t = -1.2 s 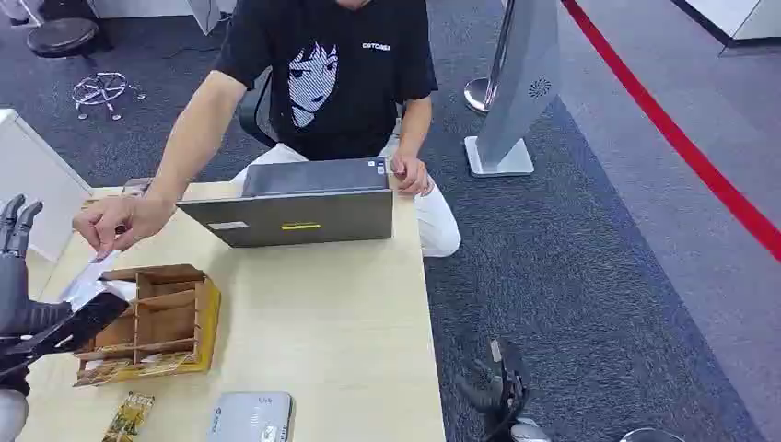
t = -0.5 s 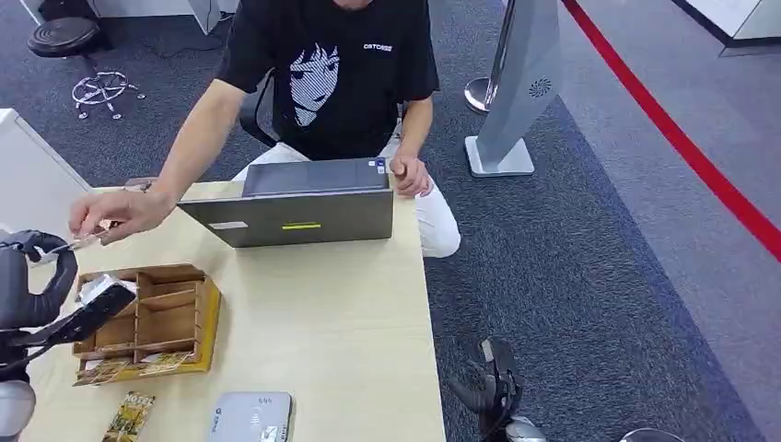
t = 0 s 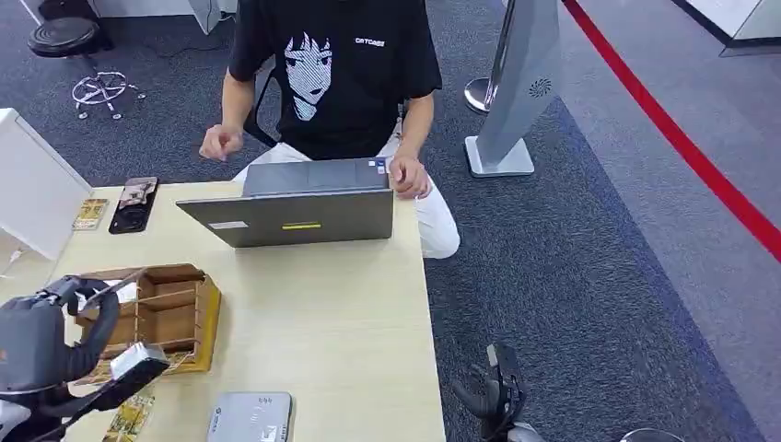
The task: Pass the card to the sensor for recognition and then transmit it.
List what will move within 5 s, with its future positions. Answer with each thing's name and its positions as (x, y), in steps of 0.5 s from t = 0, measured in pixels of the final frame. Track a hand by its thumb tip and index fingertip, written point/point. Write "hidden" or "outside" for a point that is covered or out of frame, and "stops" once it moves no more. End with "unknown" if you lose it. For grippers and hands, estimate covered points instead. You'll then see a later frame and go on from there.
white ID card: (113, 288) (222, 343) (236, 362) (250, 382) (257, 391) (226, 356) (164, 303) (109, 284) (55, 265) (169, 228) (190, 232)
left robot hand: (109, 294)/(104, 284) (215, 352)/(209, 338) (227, 371)/(221, 357) (239, 391)/(234, 376) (246, 400)/(241, 385) (216, 366)/(213, 353) (154, 314)/(150, 302) (103, 298)/(94, 281) (51, 282)/(39, 260) (95, 317)/(48, 262) (135, 354)/(84, 282)
human hand on the left: (234, 148)/(223, 160) (293, 116)/(297, 128) (296, 126)/(298, 138) (299, 136)/(299, 148) (303, 142)/(302, 156) (301, 140)/(302, 154) (267, 154)/(264, 165) (196, 199)/(175, 208) (126, 244)/(85, 250) (219, 175)/(208, 189) (294, 131)/(295, 144)
human hand on the right: (395, 175)/(398, 190) (379, 111)/(383, 121) (371, 118)/(371, 129) (362, 125)/(359, 137) (358, 131)/(354, 143) (357, 132)/(357, 142) (353, 134)/(357, 141) (356, 141)/(363, 150) (359, 148)/(369, 159) (355, 139)/(361, 154) (344, 127)/(347, 143)

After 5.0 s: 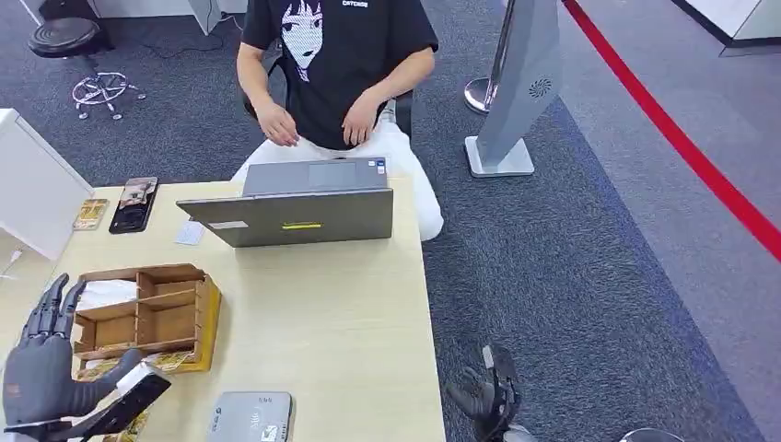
yellow printed card: (166, 363) (166, 363) (166, 363) (166, 362) (166, 360) (166, 358) (166, 358) (166, 358) (166, 357) (167, 349) (136, 298)
left robot hand: (135, 354)/(84, 282) (139, 359)/(103, 287) (143, 365)/(123, 292) (149, 367)/(140, 294) (161, 360)/(149, 290) (175, 366)/(157, 295) (178, 377)/(165, 302) (174, 382)/(168, 307) (170, 371)/(171, 328) (169, 353)/(171, 336) (130, 303)/(132, 291)
human hand on the left: (294, 131)/(295, 144) (284, 142)/(282, 155) (274, 152)/(269, 165) (266, 161)/(259, 173) (266, 161)/(259, 173) (266, 161)/(259, 173) (266, 161)/(259, 173) (266, 161)/(259, 173) (266, 161)/(259, 173) (268, 159)/(261, 172) (196, 150)/(184, 153)

